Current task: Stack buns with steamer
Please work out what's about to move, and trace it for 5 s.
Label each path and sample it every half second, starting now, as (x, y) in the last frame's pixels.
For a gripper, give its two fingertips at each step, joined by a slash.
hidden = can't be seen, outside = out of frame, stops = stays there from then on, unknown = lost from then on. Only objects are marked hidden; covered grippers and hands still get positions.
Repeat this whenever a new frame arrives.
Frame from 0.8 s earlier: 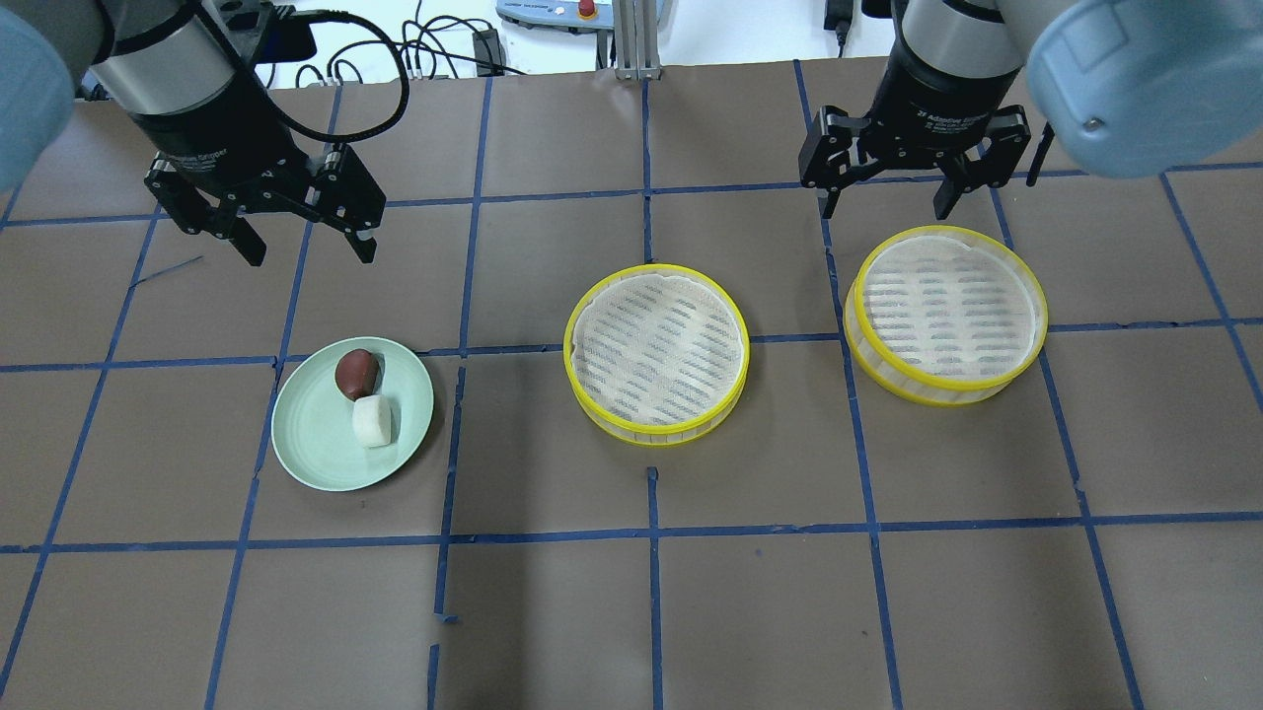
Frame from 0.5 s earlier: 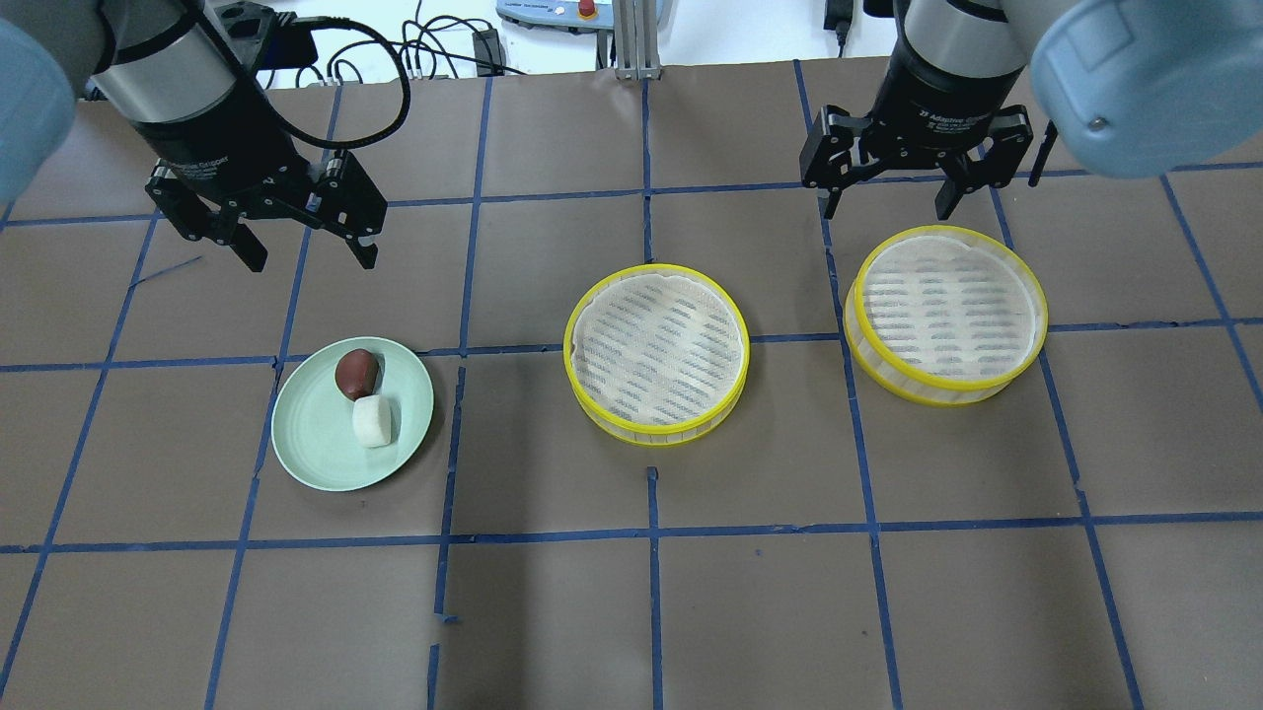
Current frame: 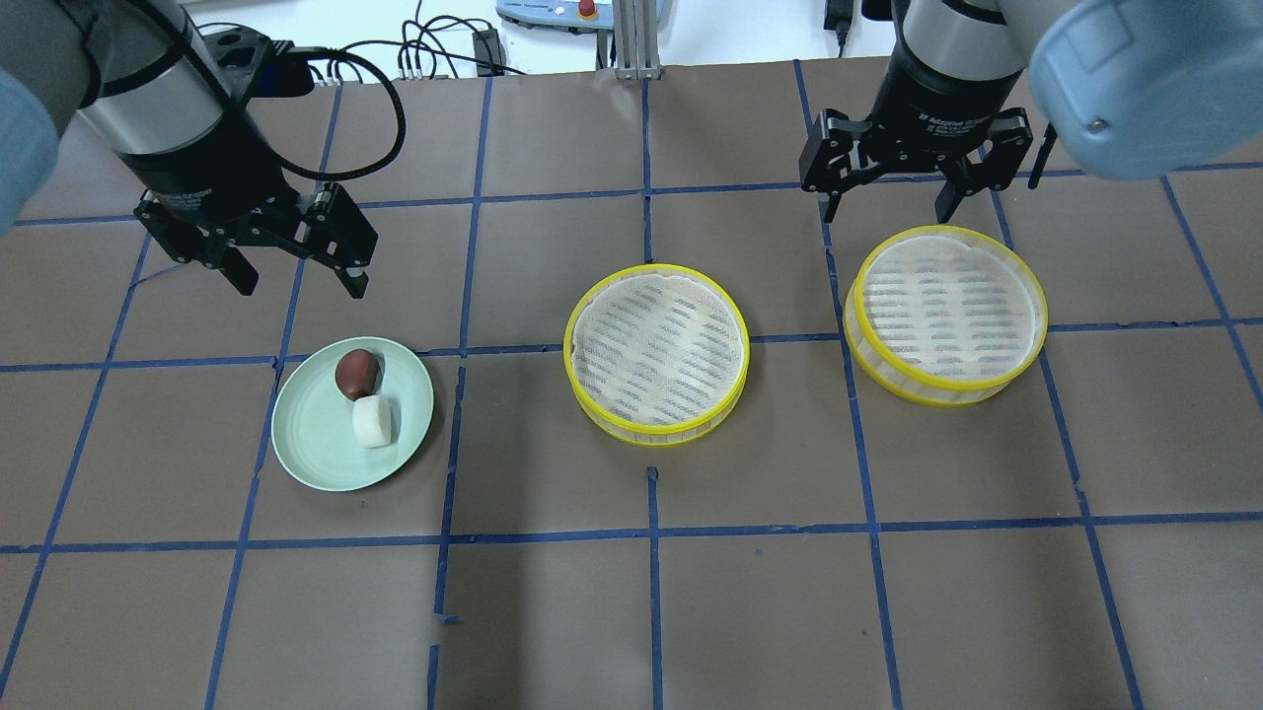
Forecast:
white bun: (371, 420) (371, 420) (371, 420) (370, 420) (371, 412) (449, 368) (587, 336) (626, 338) (661, 339) hidden hidden
yellow-rimmed steamer basket: (945, 314) (945, 314) (945, 314) (945, 314) (946, 314) (955, 308) (952, 293) (899, 277) (840, 265) (718, 292) (653, 313)
robot's left gripper: (261, 289)/(361, 290) (255, 345)/(340, 347) (310, 381)/(381, 383) (334, 412)/(396, 412) (357, 413)/(385, 412) (431, 348)/(438, 347) (594, 329)/(607, 323) (586, 342)/(653, 309) (440, 313)/(512, 301) (315, 339)/(380, 340) (329, 361)/(374, 362)
robot's right gripper: (830, 214)/(935, 215) (845, 258)/(946, 260) (918, 282)/(1000, 278) (999, 285)/(1071, 277) (1015, 296)/(1064, 290) (1035, 298)/(1041, 298) (1064, 270)/(1070, 270) (1090, 249)/(1097, 248) (926, 257)/(933, 257) (774, 295)/(782, 296) (750, 325)/(757, 326)

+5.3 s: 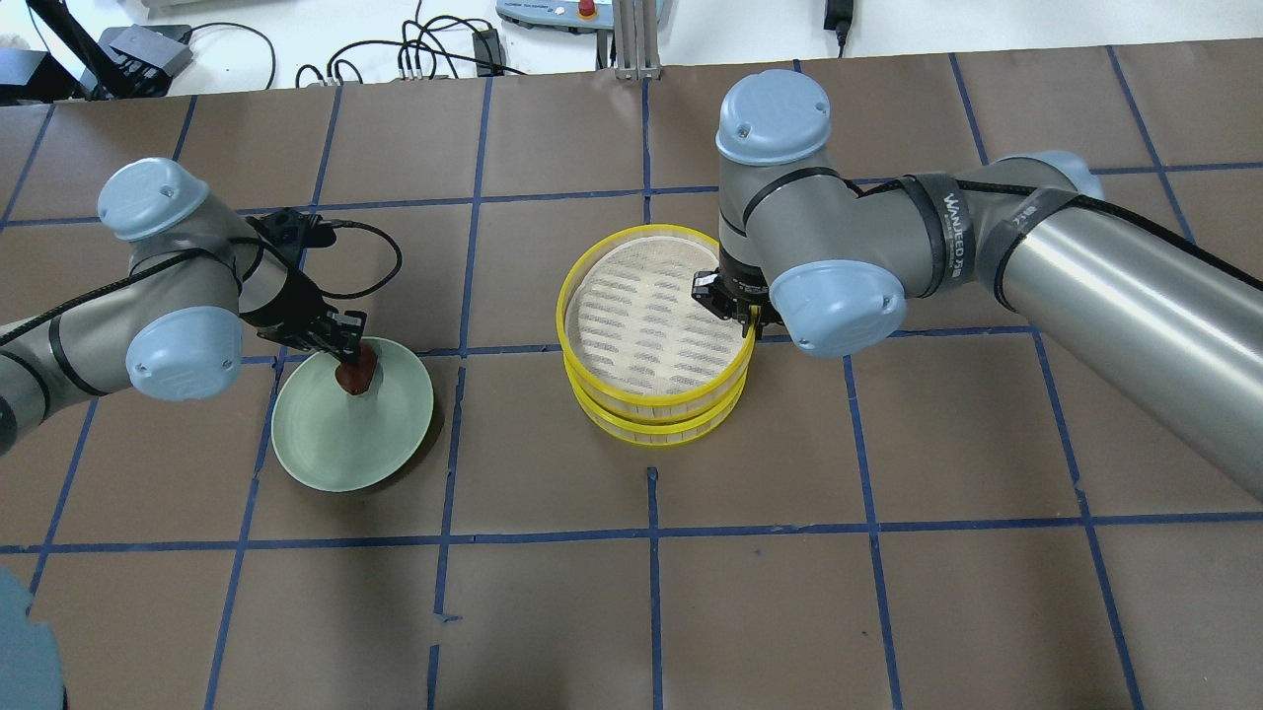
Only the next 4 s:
brown bun: (355, 369) (474, 309) (584, 256) (608, 281) (624, 300) stops
robot's left gripper: (350, 358)/(363, 358) (455, 280)/(459, 280) (577, 240)/(581, 239) (597, 264)/(607, 260) (563, 269)/(635, 243) (406, 232)/(489, 220) (235, 247)/(336, 244) (222, 260)/(326, 259) (223, 264)/(326, 263)
robot's right gripper: (750, 330)/(757, 331) (750, 338)/(757, 339) (750, 342)/(757, 343) (722, 321)/(783, 330) (791, 256)/(869, 266) (852, 230)/(941, 232) (864, 208)/(953, 207) (857, 205)/(962, 205) (853, 202)/(967, 202)

